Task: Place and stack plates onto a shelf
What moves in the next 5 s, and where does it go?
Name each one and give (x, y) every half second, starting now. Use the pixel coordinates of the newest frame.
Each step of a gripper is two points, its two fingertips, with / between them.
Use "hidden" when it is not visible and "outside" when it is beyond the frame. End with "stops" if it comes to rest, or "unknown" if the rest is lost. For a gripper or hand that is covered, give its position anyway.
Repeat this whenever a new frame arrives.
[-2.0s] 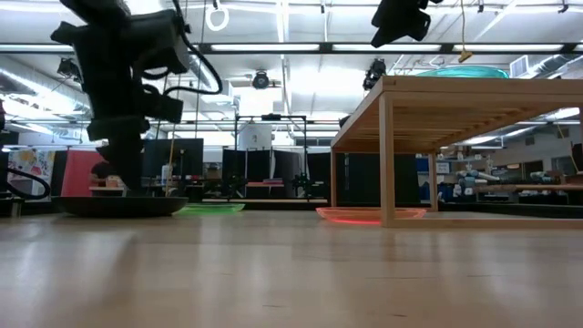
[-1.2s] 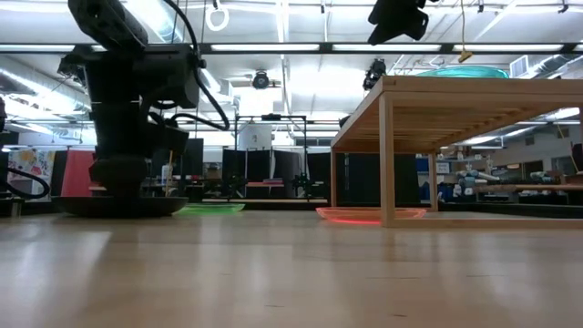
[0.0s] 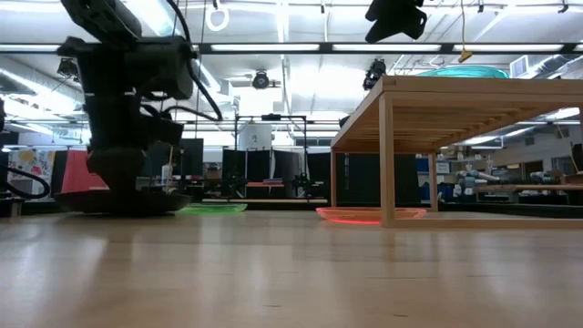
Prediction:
black plate: (122, 201) (156, 152) (190, 103) (221, 60) (241, 40) (245, 41) (244, 46) (244, 46) (247, 40) (250, 37) (255, 50)
robot's left gripper: (129, 207)/(129, 208) (129, 179)/(128, 180) (170, 87)/(169, 86) (202, 38)/(201, 38) (215, 35)/(213, 36) (221, 47)/(220, 48) (222, 50)/(221, 52) (222, 50)/(221, 51) (223, 48)/(221, 52) (226, 45)/(221, 53) (228, 43)/(219, 54)
robot's right gripper: (370, 22)/(370, 42) (361, 16)/(362, 36) (336, 10)/(341, 30) (322, 24)/(331, 42) (323, 44)/(335, 60) (310, 14)/(319, 35) (287, 42)/(299, 62) (284, 43)/(292, 57) (285, 45)/(289, 52) (287, 49)/(288, 52) (294, 59)/(295, 62)

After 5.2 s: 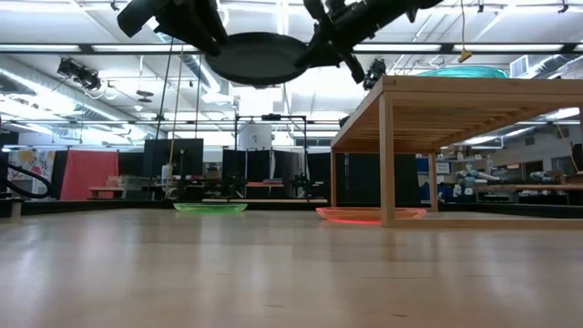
black plate: (258, 58) (282, 64) (330, 60) (362, 71) (369, 96) (375, 106) (375, 110) (375, 110) (375, 111) stops
robot's right gripper: (298, 65)/(300, 67) (317, 68)/(318, 70) (364, 52)/(365, 54) (397, 76)/(399, 77) (406, 92)/(408, 93) (412, 96)/(414, 97) (411, 95)/(415, 97) (411, 95)/(415, 97) (411, 95)/(415, 97) (408, 93)/(419, 99) (406, 92)/(420, 100)

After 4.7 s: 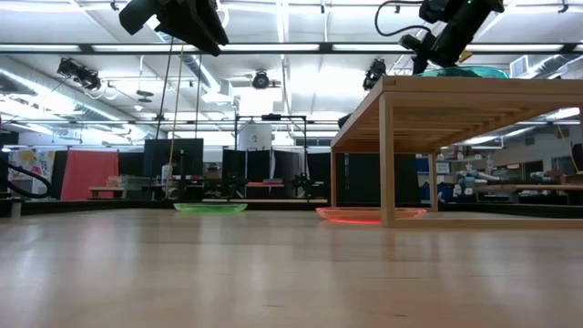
robot's left gripper: (227, 44)/(220, 54) (227, 44)/(220, 54) (227, 44)/(220, 54) (226, 48)/(217, 56) (212, 54)/(195, 53) (138, 71)/(109, 57) (14, 131)/outside outside outside outside outside
robot's right gripper: (407, 93)/(419, 100) (408, 94)/(424, 102) (414, 97)/(430, 102) (414, 97)/(429, 102) (414, 97)/(429, 102) (416, 98)/(431, 103) (420, 101)/(436, 105) (420, 101)/(436, 105) (420, 101)/(436, 105) (416, 99)/(431, 104) (381, 74)/(393, 83)

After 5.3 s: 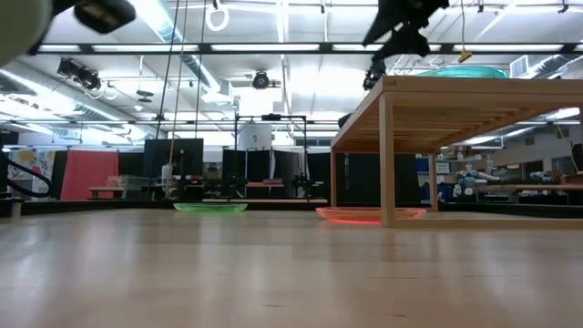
pale green plate: (5, 18) (126, 62) (228, 83) (250, 81) (255, 81) (258, 80) (266, 81) (274, 82) (294, 63) (318, 39) (286, 33)
robot's left gripper: (33, 51)/(28, 49) (151, 52)/(149, 52) (206, 54)/(206, 55) (216, 55)/(217, 56) (217, 55)/(218, 56) (217, 56)/(218, 56) (217, 55)/(218, 56) (216, 56)/(221, 60) stops
robot's right gripper: (364, 46)/(372, 60) outside/(358, 20) outside/(359, 14) (311, 7)/(318, 19) (286, 38)/(299, 34) (285, 50)/(293, 44) (290, 44)/(291, 44) (295, 44)/(296, 44) (318, 28)/(319, 27) (339, 6)/(340, 5) (308, 3)/(309, 2)

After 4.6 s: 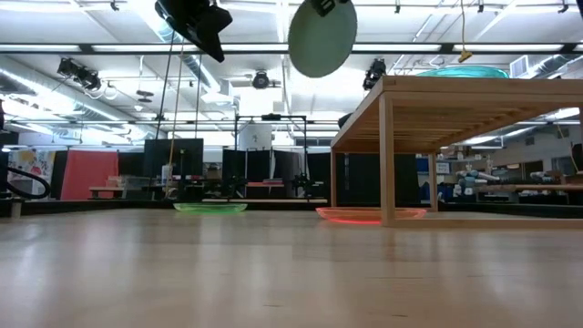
pale green plate: (322, 34) (277, 33) (330, 59) (359, 74) (375, 85) (381, 96) (380, 98) (377, 108) (377, 109) (375, 111) (373, 112)
robot's left gripper: (215, 56)/(222, 60) (215, 56)/(222, 60) (215, 56)/(222, 61) (218, 62)/(224, 65) (218, 62)/(224, 65) (218, 62)/(224, 65) (218, 62)/(224, 65) (218, 62)/(224, 65) (218, 62)/(224, 65) (218, 62)/(224, 65) (229, 65)/(232, 67)
robot's right gripper: (342, 1)/(343, 1) (307, 13)/(308, 13) (354, 49)/(355, 49) (385, 69)/(386, 69) (397, 81)/(398, 82) (400, 87)/(401, 87) (399, 88)/(401, 89) (403, 108)/(405, 108) (404, 110)/(406, 110) (402, 110)/(409, 110) (405, 110)/(415, 110)

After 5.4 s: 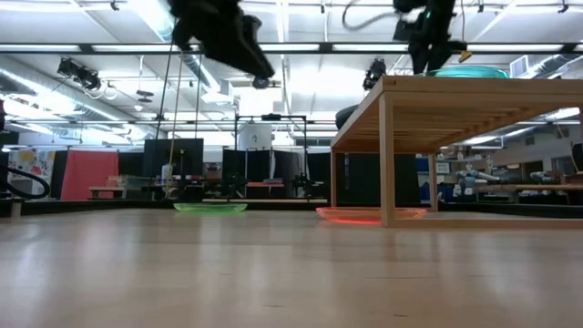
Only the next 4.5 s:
translucent orange plate: (371, 215) (371, 215) (371, 215) (371, 215) (371, 215) (337, 200) (304, 185) (271, 169) (243, 114) (231, 75)
robot's left gripper: (272, 75)/(266, 77) (304, 138)/(298, 144) (316, 185)/(310, 194) (331, 206)/(324, 216) (334, 207)/(329, 215) (332, 211)/(332, 211) (311, 196)/(311, 197) (247, 164)/(247, 164) (206, 104)/(205, 104) (199, 55)/(199, 55)
robot's right gripper: (416, 81)/(427, 83) (428, 40)/(437, 47) (440, 59)/(450, 67) (422, 54)/(430, 64) (421, 53)/(429, 63) (421, 53)/(429, 63) (421, 53)/(429, 63) (419, 53)/(427, 63) (371, 35)/(377, 50) (312, 39)/(318, 57)

